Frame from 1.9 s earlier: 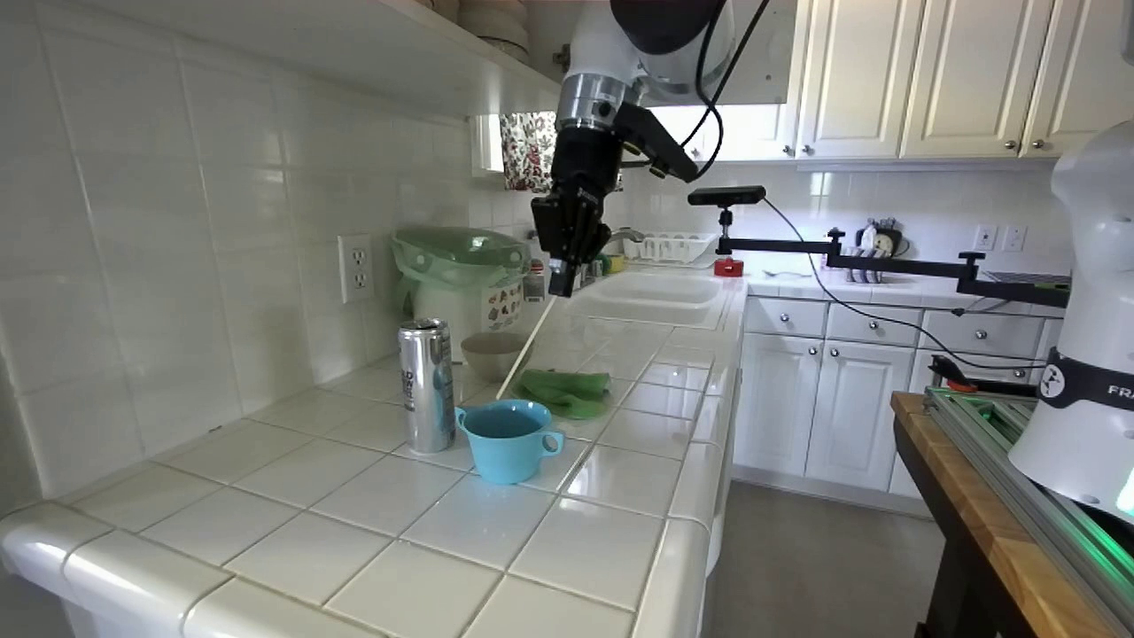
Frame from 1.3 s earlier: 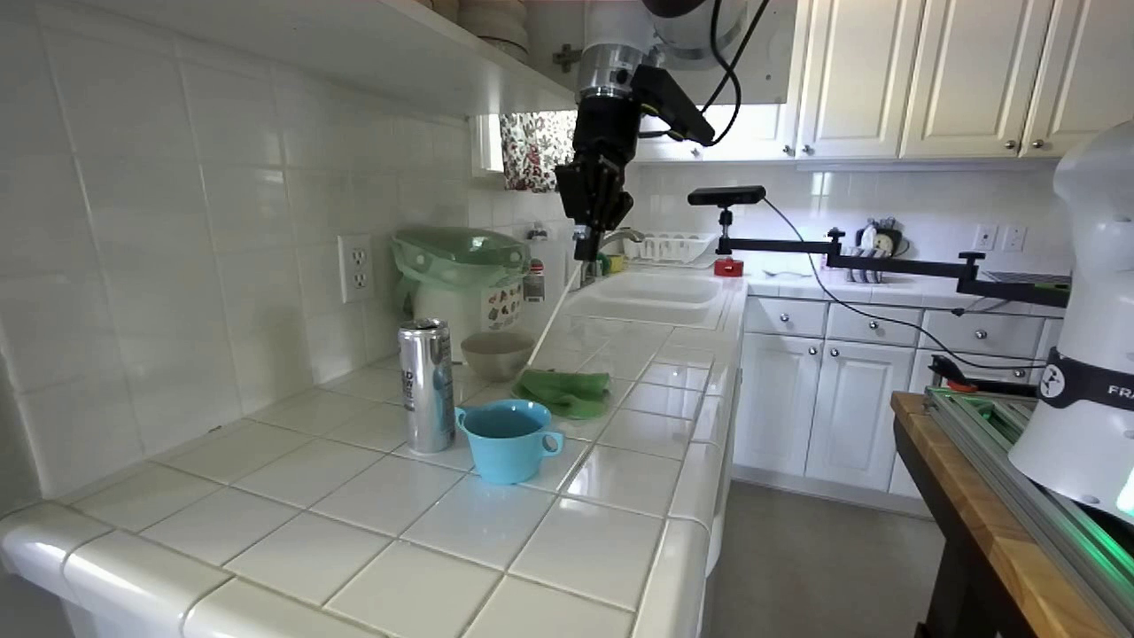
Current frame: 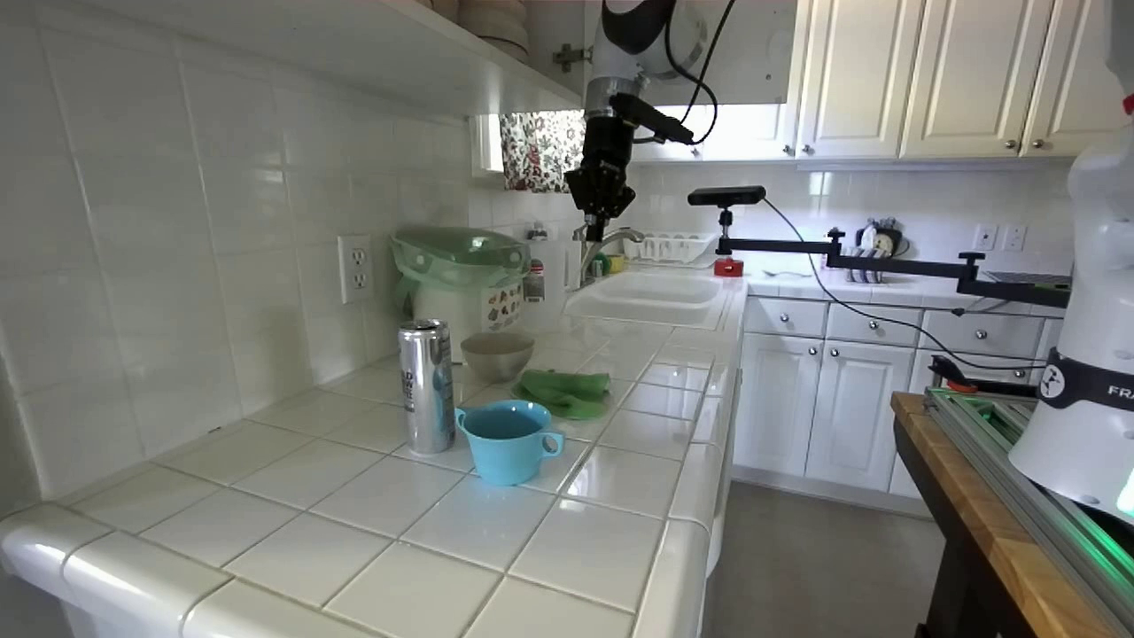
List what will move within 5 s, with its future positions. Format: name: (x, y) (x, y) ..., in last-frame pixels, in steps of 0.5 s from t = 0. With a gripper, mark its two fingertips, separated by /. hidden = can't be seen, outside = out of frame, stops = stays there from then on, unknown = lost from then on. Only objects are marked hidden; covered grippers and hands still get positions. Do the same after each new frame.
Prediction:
wooden chopstick: (574, 280) (560, 284) (535, 297) (523, 304) (526, 323) (536, 328) (537, 325) (515, 324) (514, 327) (534, 332) (543, 334)
gripper: (595, 243)/(594, 242) (578, 250)/(577, 250) (550, 264)/(549, 264) (538, 271)/(537, 271) (542, 293)/(541, 293) (553, 299)/(552, 299) (559, 296)/(558, 296) (529, 288)/(529, 288) (515, 299)/(513, 299) (541, 307)/(540, 307) (581, 303)/(580, 304)

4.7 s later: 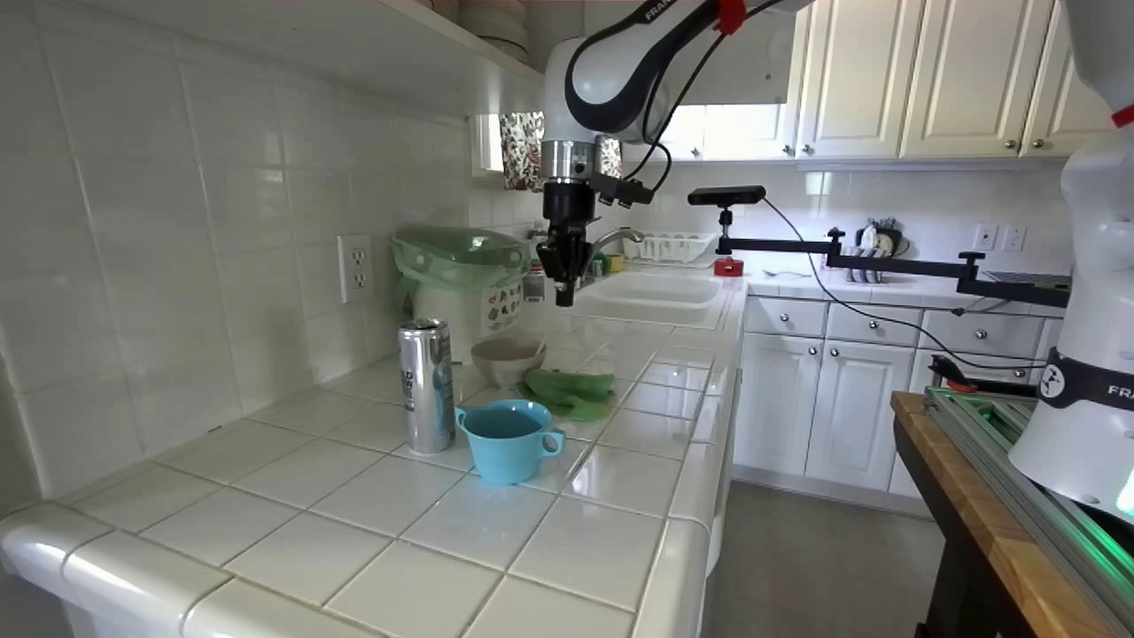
wooden chopstick: (544, 335) (542, 333) (540, 331) (549, 332) (558, 333) (569, 334) (575, 332) (558, 328) (537, 328) (537, 326) (567, 333)
beige bowl: (507, 360) (513, 361) (519, 362) (523, 362) (527, 363) (532, 363) stops
green cloth: (569, 393) (575, 394) (581, 395) (585, 397) (589, 398) (594, 399) stops
gripper: (564, 306)/(563, 306) (584, 301)/(583, 301) (559, 302)/(559, 302) (545, 310)/(544, 310) (563, 310)/(562, 310) (589, 307)/(588, 307) (598, 305)/(598, 305) (575, 296)/(574, 296) (550, 300)/(550, 300) (550, 299)/(549, 299) (581, 306)/(580, 306)

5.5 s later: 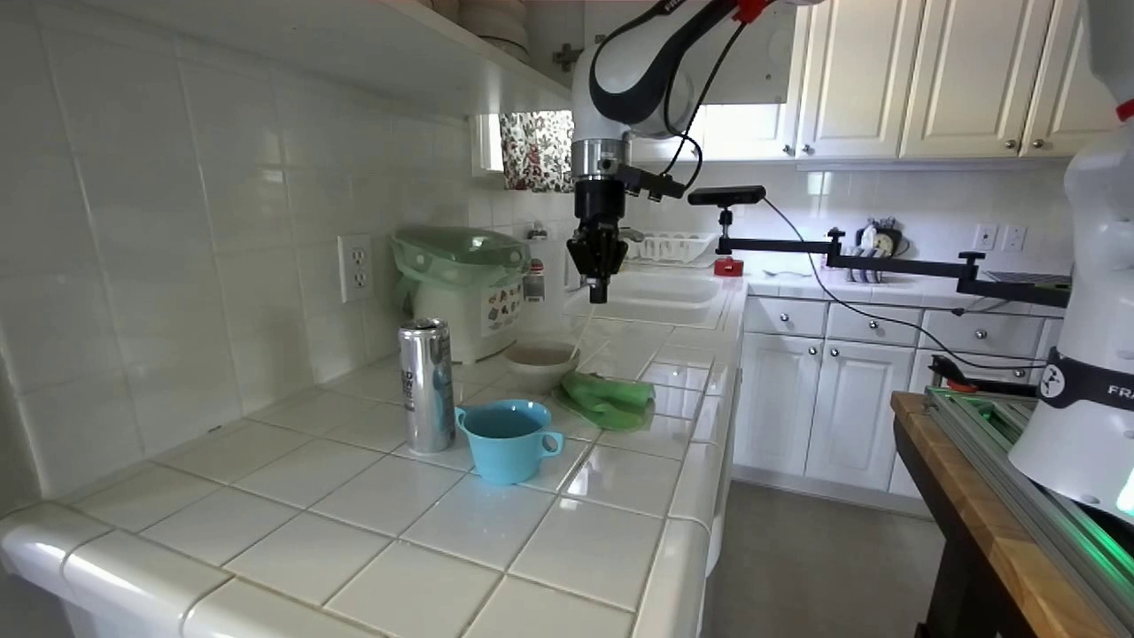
wooden chopstick: (583, 331) (566, 319) (550, 296) (533, 271) (529, 298) (525, 324) (530, 347) (534, 377) (539, 390) (540, 400) (540, 410)
gripper: (599, 303)/(599, 304) (583, 289)/(582, 289) (570, 261)/(569, 261) (560, 227)/(559, 227) (556, 245)/(555, 245) (554, 273)/(553, 273) (557, 298)/(556, 298) (562, 323)/(562, 323) (566, 339)/(566, 339) (571, 349)/(570, 349) (572, 352)/(569, 351)

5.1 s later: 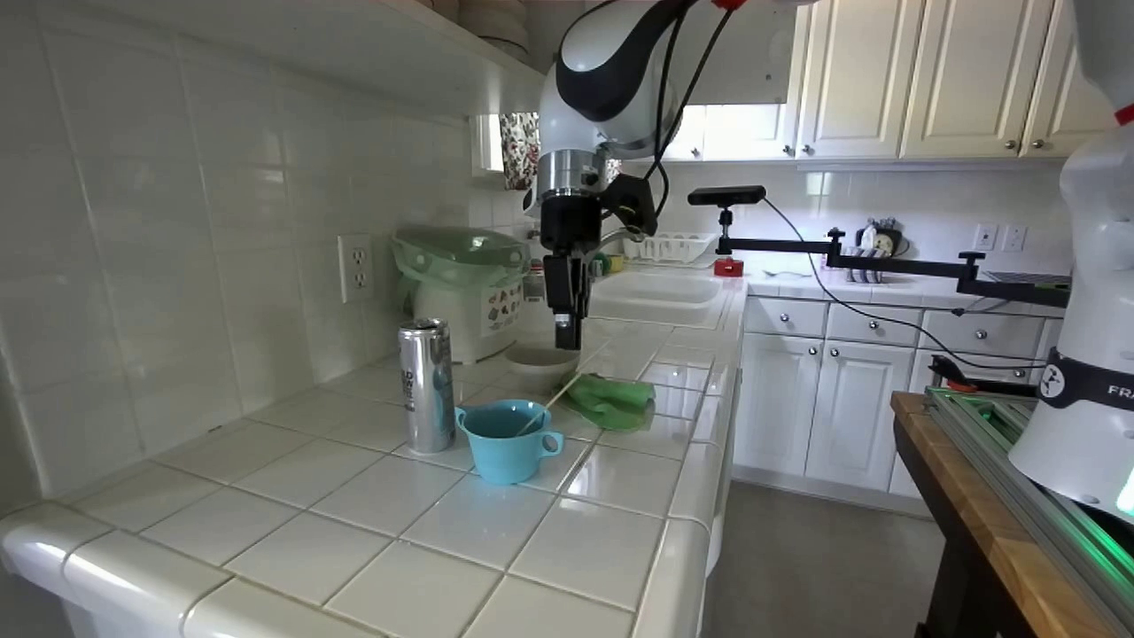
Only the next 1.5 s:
gripper: (573, 351)/(568, 350) (566, 335)/(555, 332) (600, 282)/(583, 284) (629, 260)/(607, 267)

